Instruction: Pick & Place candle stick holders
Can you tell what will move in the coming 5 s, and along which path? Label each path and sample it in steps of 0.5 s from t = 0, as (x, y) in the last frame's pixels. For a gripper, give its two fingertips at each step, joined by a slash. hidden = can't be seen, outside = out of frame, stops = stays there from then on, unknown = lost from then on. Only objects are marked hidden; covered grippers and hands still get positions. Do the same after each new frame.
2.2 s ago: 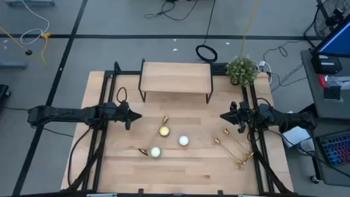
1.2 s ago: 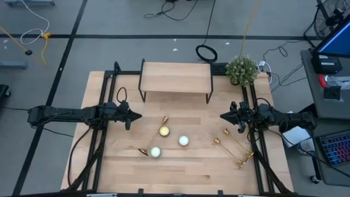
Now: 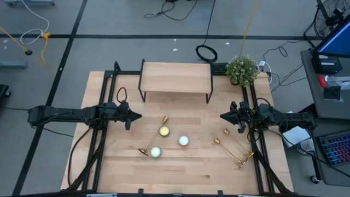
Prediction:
robot's left gripper: (142, 116)/(142, 117) (142, 116)/(142, 117) (143, 113)/(143, 114) (125, 81)/(124, 81) (127, 87)/(126, 87) (132, 93)/(131, 93) (133, 97)/(132, 97) stops
robot's right gripper: (220, 118)/(220, 118) (224, 108)/(224, 108) (229, 95)/(229, 95) (233, 89)/(233, 89) (243, 88)/(243, 88) (226, 116)/(229, 113) (233, 144)/(238, 138) (239, 145)/(245, 140) (238, 148)/(244, 143) (238, 147)/(240, 145) (241, 146)/(241, 145)

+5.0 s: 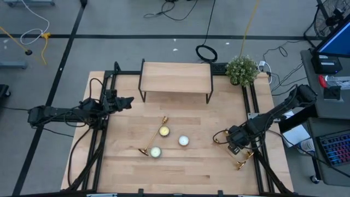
gold candlestick holder: (239, 144) (236, 143) (221, 119) (216, 79) (209, 56) (202, 53) (202, 53) (202, 54) (203, 55) (206, 57) (207, 57)
gold candlestick holder: (230, 154) (227, 156) (224, 159) (222, 161) (221, 161) (222, 161) (224, 159) (227, 157) stops
robot's right gripper: (241, 146)/(241, 145) (236, 145)/(237, 145) (219, 122)/(219, 122) (216, 76)/(216, 76) (202, 56)/(202, 56) (201, 52)/(201, 52) (207, 48)/(207, 48) (200, 52)/(201, 52) (200, 54)/(200, 54) (209, 56)/(209, 56) (206, 55)/(207, 55)

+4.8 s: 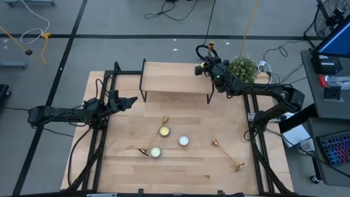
gold candlestick holder: (228, 155) (226, 157) (224, 159) (222, 160) (223, 160) (225, 158) (227, 156) (228, 156) (228, 156) (226, 157) (224, 159)

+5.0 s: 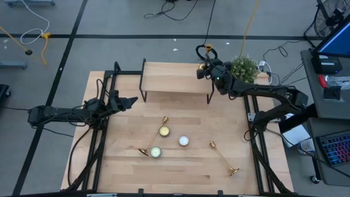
robot's left gripper: (138, 99)/(138, 99) (139, 100)/(138, 100) (137, 109)/(136, 110) (147, 139)/(147, 140) (155, 131)/(152, 144) (166, 129)/(168, 143) (181, 129)/(182, 144) (183, 133)/(182, 148) (187, 133)/(186, 148) (185, 134)/(185, 148) (184, 138)/(184, 151)
robot's right gripper: (205, 61)/(211, 59) (195, 83)/(199, 80) (198, 105)/(198, 102) (199, 111)/(200, 108) (203, 120)/(204, 116) (216, 128)/(217, 124) (227, 128)/(227, 124) (230, 128)/(230, 124) (229, 126)/(229, 122) stops

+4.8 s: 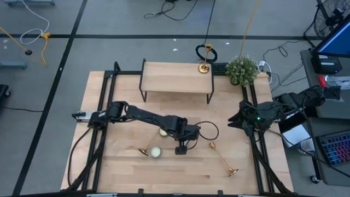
white candle in tin: (184, 141) (184, 141) hidden hidden hidden hidden (154, 92) (148, 84) stops
robot's left gripper: (185, 136)/(185, 150) (184, 136)/(184, 150) (185, 138)/(186, 151) (184, 139)/(185, 149) (178, 128)/(180, 138) (167, 106)/(172, 115) (151, 88)/(157, 96) (147, 82)/(152, 90) (146, 80)/(151, 87) (148, 80)/(153, 88) (148, 83)/(153, 91)
robot's right gripper: (228, 125)/(229, 121) (228, 125)/(229, 121) (228, 124)/(229, 120) (228, 124)/(229, 120) (227, 123)/(228, 119) (226, 124)/(227, 120) (224, 124)/(225, 120) (222, 125)/(223, 121) (220, 124)/(221, 120) stops

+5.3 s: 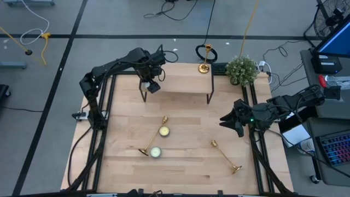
robot's left gripper: (148, 83)/(153, 91) (146, 82)/(152, 90) (146, 82)/(152, 91) (146, 80)/(151, 90) (148, 77)/(154, 86) (160, 60)/(169, 68) (189, 71)/(188, 74) (171, 127)/(171, 130) (160, 132)/(160, 133) (155, 142)/(155, 143) (136, 143)/(136, 143)
robot's right gripper: (220, 124)/(220, 120) (220, 124)/(220, 120) (220, 124)/(220, 120) (220, 124)/(220, 120) (220, 124)/(220, 120) (220, 123)/(220, 119) (219, 123)/(220, 119) (219, 123)/(219, 119) (220, 134)/(222, 131) (219, 146)/(223, 143) (224, 151)/(230, 147)

